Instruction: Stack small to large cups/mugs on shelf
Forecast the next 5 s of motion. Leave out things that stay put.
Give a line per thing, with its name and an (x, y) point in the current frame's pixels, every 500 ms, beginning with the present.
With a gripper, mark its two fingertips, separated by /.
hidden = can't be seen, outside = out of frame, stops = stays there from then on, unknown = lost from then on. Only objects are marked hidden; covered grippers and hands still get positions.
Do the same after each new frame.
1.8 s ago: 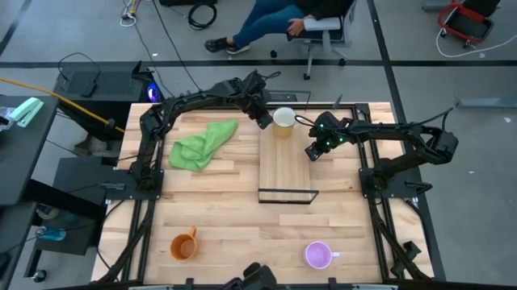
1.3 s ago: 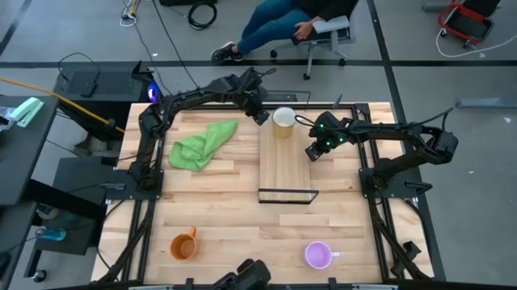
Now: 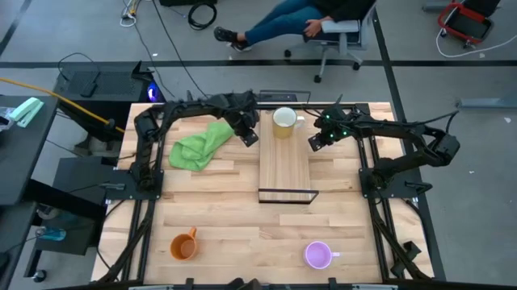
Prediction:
robot's right gripper: (312, 143)/(312, 143) (310, 141)/(310, 141) (309, 142)/(309, 142) (310, 142)/(310, 142) (310, 141)/(310, 141) (307, 143)/(307, 143) (303, 142)/(303, 142) stops

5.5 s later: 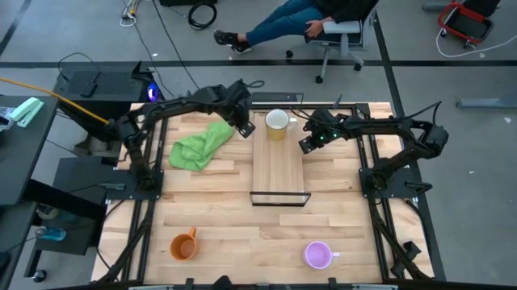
robot's left gripper: (248, 127)/(248, 128) (235, 131)/(235, 132) (220, 150)/(221, 150) (197, 167)/(197, 168) (184, 202)/(184, 202) (170, 226)/(172, 227) (170, 236)/(173, 237) (167, 237)/(172, 239) (166, 238)/(171, 241) (171, 240)/(176, 242) (172, 242)/(177, 244)
robot's right gripper: (303, 147)/(303, 147) (313, 147)/(313, 147) (316, 146)/(316, 145) (315, 150)/(315, 149) (313, 159)/(313, 158) stops

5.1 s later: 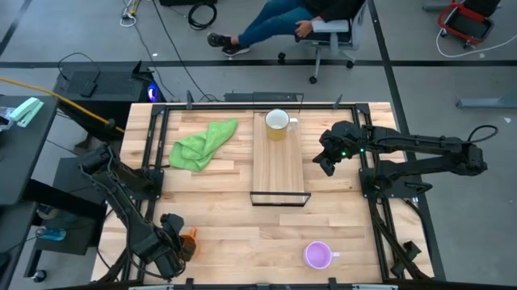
orange mug: (186, 246) (188, 228) (191, 211) (194, 194) (219, 157) (247, 139) (261, 140) (265, 148) (265, 151) stops
robot's left gripper: (172, 242)/(176, 244) (176, 241)/(177, 241) (172, 224)/(173, 225) (183, 187)/(184, 188) (209, 143)/(210, 143) (239, 128)/(239, 129) (257, 128)/(257, 128) (263, 137)/(263, 138) (265, 142)/(265, 143) stops

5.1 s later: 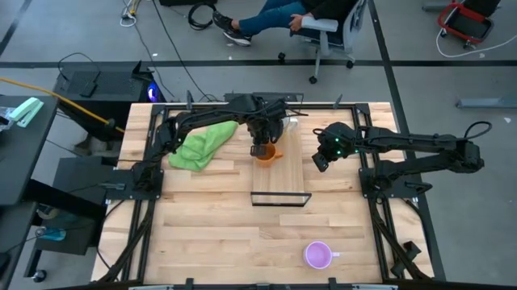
robot's left gripper: (265, 140)/(265, 141) (263, 134)/(264, 138) (267, 129)/(267, 134) (238, 122)/(240, 126) (227, 137)/(228, 138) (240, 134)/(241, 134) (247, 145)/(248, 145) (249, 145)/(249, 145) (252, 149)/(252, 149) (254, 148)/(254, 149) (257, 148)/(257, 149)
robot's right gripper: (312, 158)/(313, 158) (312, 158)/(313, 158) (313, 158)/(313, 158) (313, 158)/(313, 158) (313, 161)/(313, 161) (311, 152)/(311, 152) (297, 144)/(297, 144) (288, 145)/(288, 145) (286, 144)/(286, 144) (285, 147)/(285, 147) (287, 149)/(287, 149)

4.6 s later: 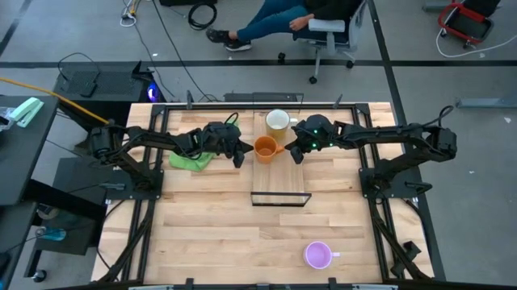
orange mug: (267, 149) (271, 149) (279, 150) stops
robot's left gripper: (254, 148)/(254, 148) (258, 151)/(258, 151) (267, 153)/(267, 153) (265, 152)/(266, 153) (266, 148)/(266, 148) stops
robot's right gripper: (285, 148)/(285, 148) (288, 149)/(288, 149) (293, 147)/(293, 147) (306, 156)/(306, 156) (297, 159)/(297, 159) (298, 153)/(298, 153) (299, 150)/(299, 150) (300, 147)/(300, 147) (300, 146)/(300, 146) (301, 143)/(301, 143) (298, 147)/(298, 147)

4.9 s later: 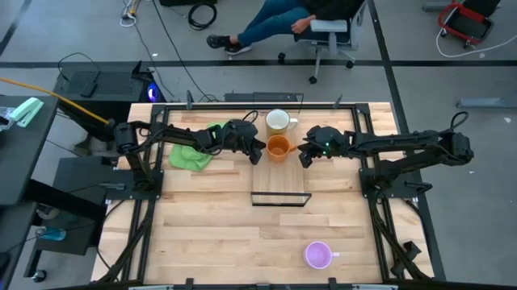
robot's left gripper: (267, 145)/(267, 145) (268, 147)/(268, 148) (267, 147)/(268, 148) (264, 142)/(264, 143) (253, 138)/(254, 138) (233, 134)/(234, 135) (224, 143)/(225, 143) (241, 148)/(241, 148) (243, 146)/(244, 146) (248, 144)/(249, 145) (249, 145)/(250, 145)
robot's right gripper: (299, 147)/(299, 147) (298, 149)/(298, 149) (298, 151)/(298, 151) (299, 151)/(299, 151) (307, 149)/(307, 149) (317, 151)/(317, 151) (323, 157)/(323, 157) (317, 168)/(317, 168) (313, 163)/(315, 162) (311, 155)/(313, 156) (306, 154)/(309, 154)

